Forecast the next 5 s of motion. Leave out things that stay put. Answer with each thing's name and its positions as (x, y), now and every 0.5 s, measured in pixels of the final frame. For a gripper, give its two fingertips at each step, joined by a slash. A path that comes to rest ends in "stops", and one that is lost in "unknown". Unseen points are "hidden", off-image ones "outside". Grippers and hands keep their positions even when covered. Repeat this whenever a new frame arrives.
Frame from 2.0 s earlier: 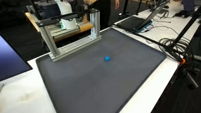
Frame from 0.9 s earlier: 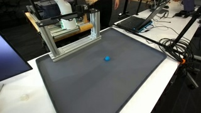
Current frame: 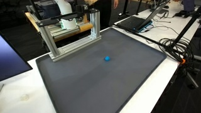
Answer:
gripper: outside outside (87, 1)/(97, 1) (83, 6)/(95, 5) (81, 7)/(92, 6) (81, 9)/(92, 7) (79, 12)/(90, 10) (79, 12)/(89, 10) (80, 12)/(89, 10) (82, 11)/(87, 10) (82, 11)/(87, 10)

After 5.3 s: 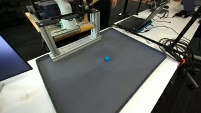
wooden roller: (86, 25) (93, 25) (101, 26) (107, 30) (107, 37) (107, 44) (109, 49) (109, 52) (109, 53) stops
gripper: (82, 11)/(88, 10) (88, 11)/(93, 10) (98, 9)/(104, 9) (106, 15)/(112, 15) (107, 17)/(113, 17) (106, 32)/(111, 30) (109, 37)/(114, 35) (109, 40)/(114, 39) (108, 42)/(113, 40) stops

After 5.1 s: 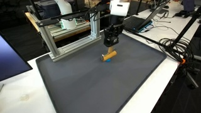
wooden roller: (109, 54) (110, 55) (111, 56) (109, 55) (106, 54) (105, 53) (106, 51) (110, 54) (110, 55) stops
gripper: (109, 43)/(114, 41) (110, 44)/(115, 42) (111, 45)/(116, 43) (110, 45)/(115, 43) (106, 45)/(111, 43) (103, 44)/(108, 42) (105, 40)/(111, 38) (110, 43)/(115, 41) (109, 45)/(115, 43) stops

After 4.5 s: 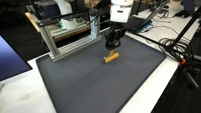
wooden roller: (111, 56) (110, 56) (109, 55) (106, 54) (106, 53) (107, 48) (108, 43) (107, 42) (107, 42) (111, 50) (109, 57)
gripper: (111, 47)/(116, 44) (110, 46)/(116, 44) (109, 45)/(114, 43) (106, 45)/(112, 43) (106, 44)/(111, 42) (105, 35)/(110, 33) (109, 28)/(112, 25) (111, 29)/(111, 25) (113, 29)/(112, 25) (116, 36)/(114, 33) (114, 47)/(111, 43)

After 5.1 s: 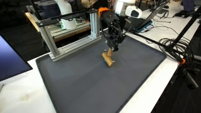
gripper: (114, 47)/(110, 43) (115, 47)/(111, 43) (116, 47)/(112, 43) (115, 48)/(111, 44) (115, 48)/(111, 44) (115, 48)/(111, 44) (115, 47)/(111, 44) (117, 47)/(112, 43) (118, 46)/(114, 42) (119, 46)/(114, 42) (117, 47)/(112, 43)

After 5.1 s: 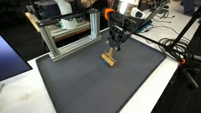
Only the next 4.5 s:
wooden roller: (109, 58) (108, 59) (108, 59) (110, 58) (111, 57) (112, 56) (111, 57) (110, 57) (109, 58) (105, 60)

